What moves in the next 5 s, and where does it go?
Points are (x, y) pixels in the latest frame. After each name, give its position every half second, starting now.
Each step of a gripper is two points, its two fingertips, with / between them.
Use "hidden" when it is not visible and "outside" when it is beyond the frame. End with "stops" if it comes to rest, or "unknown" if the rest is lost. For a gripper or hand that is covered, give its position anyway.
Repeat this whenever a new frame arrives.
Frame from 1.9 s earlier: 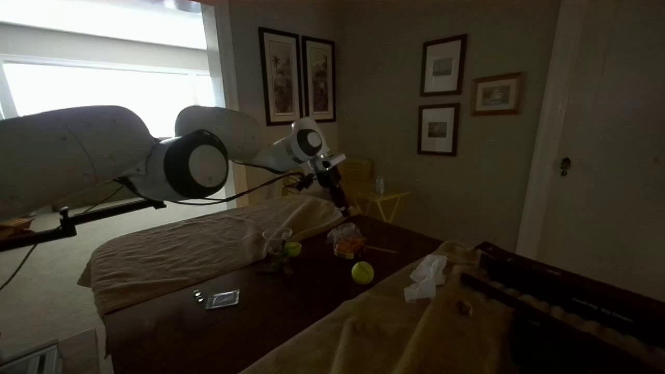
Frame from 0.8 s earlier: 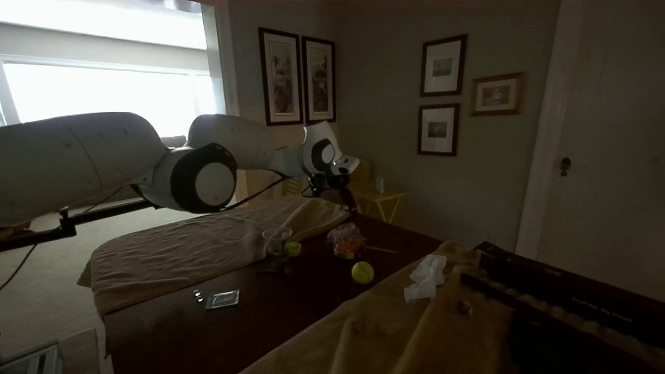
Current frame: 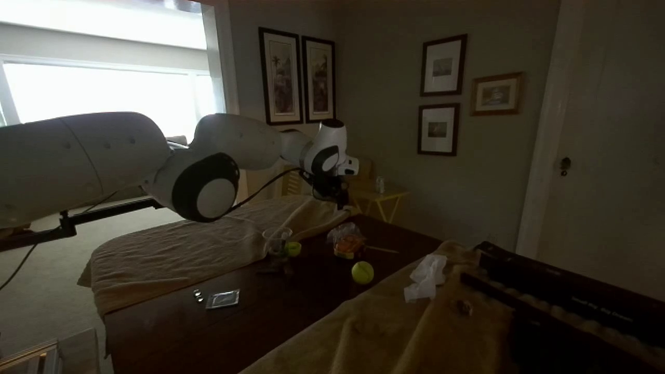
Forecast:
gripper: (340, 209)/(326, 196) (339, 213)/(325, 201) (326, 229)/(312, 218) (323, 230)/(310, 222) (327, 244)/(317, 235) (333, 246)/(326, 236) (332, 244)/(326, 235) (325, 255)/(325, 251) (334, 262)/(338, 260) (346, 269)/(350, 266) (352, 271)/(353, 266)

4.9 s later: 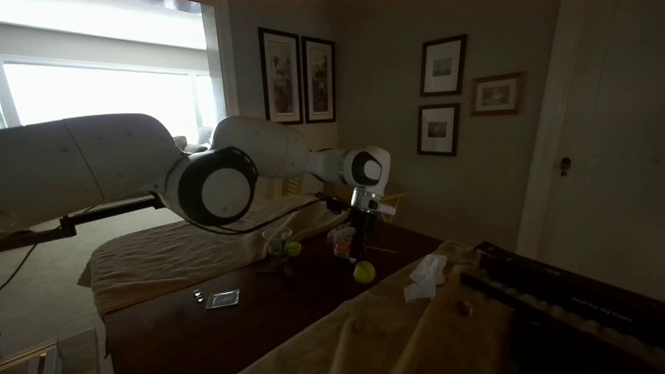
yellow tennis ball: (365, 272) (365, 273) (367, 274) (370, 274) (375, 273) (377, 272) (381, 272) (387, 272) (364, 257) (334, 238) (315, 228)
gripper: (350, 271)/(352, 267) (357, 272)/(354, 265) (362, 279)/(351, 271) (373, 281)/(358, 274) (379, 280)/(362, 273) (387, 286)/(365, 279) (399, 279)/(375, 276) (397, 279)/(380, 276) (378, 264)/(364, 261) (335, 240)/(325, 236) (319, 236)/(309, 230)

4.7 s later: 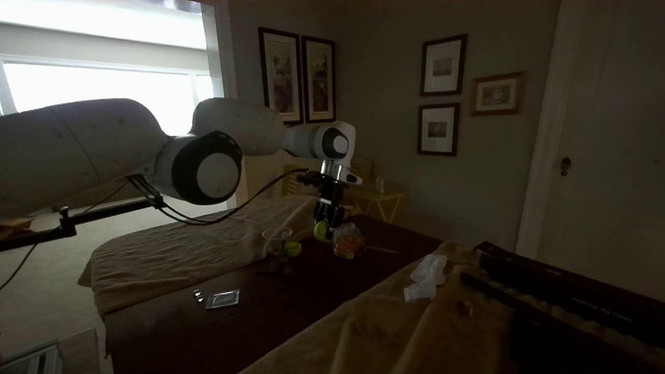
yellow tennis ball: (324, 232) (311, 226) (297, 220) (285, 215) (282, 214) (279, 214) (275, 216) (275, 234) stops
gripper: (328, 239)/(319, 234) (314, 233)/(305, 228) (302, 224)/(292, 220) (290, 221)/(280, 218) (289, 221)/(278, 217) (284, 221)/(273, 217) (279, 220)/(269, 217) (282, 217)/(267, 212) (302, 218)/(287, 217) (338, 216)/(320, 219) (364, 215)/(343, 218)

